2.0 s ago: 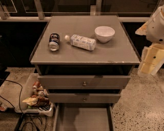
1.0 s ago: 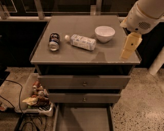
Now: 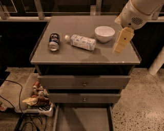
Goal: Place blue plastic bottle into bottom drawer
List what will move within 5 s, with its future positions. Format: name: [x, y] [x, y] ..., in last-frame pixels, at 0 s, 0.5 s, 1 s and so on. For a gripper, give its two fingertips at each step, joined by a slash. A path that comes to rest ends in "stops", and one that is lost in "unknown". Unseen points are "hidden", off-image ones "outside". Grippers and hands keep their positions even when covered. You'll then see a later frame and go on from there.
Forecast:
robot gripper with yellow fingers: [116, 54]/[115, 21] [105, 53]/[107, 23] [94, 51]/[99, 23] [90, 51]/[94, 23] [81, 52]/[85, 26] [76, 53]/[80, 28] [78, 55]/[84, 31] [80, 53]/[85, 33] [81, 51]/[85, 35] [82, 49]/[84, 36] [84, 50]/[86, 38]

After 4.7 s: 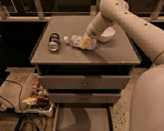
clear plastic bottle with blue label: [81, 42] [84, 45] [88, 47] [90, 52] [93, 64] [95, 76] [95, 84] [94, 92] [97, 99] [99, 102] [99, 101]
robot gripper with yellow fingers: [82, 49]/[84, 37] [85, 51]/[88, 39] [88, 54]/[91, 41] [91, 60]/[94, 47] [93, 72]/[97, 58] [94, 84]/[100, 70] [94, 92]/[99, 78] [94, 100]/[98, 85] [97, 107]/[100, 93] [99, 110]/[102, 97] [99, 108]/[103, 96]

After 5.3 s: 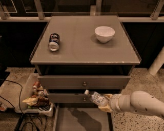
clear plastic bottle with blue label: [99, 100] [97, 102] [96, 107] [95, 109] [94, 111] [93, 114] [92, 116] [92, 117] [92, 117] stops
robot gripper with yellow fingers: [99, 107]/[104, 95] [96, 109]/[101, 98] [95, 113]/[100, 104] [94, 115]/[99, 106] [93, 117]/[98, 108] [92, 120]/[97, 111] [91, 122]/[96, 114] [91, 123]/[96, 115] [91, 123]/[97, 115] [91, 121]/[97, 114] [91, 121]/[97, 114]

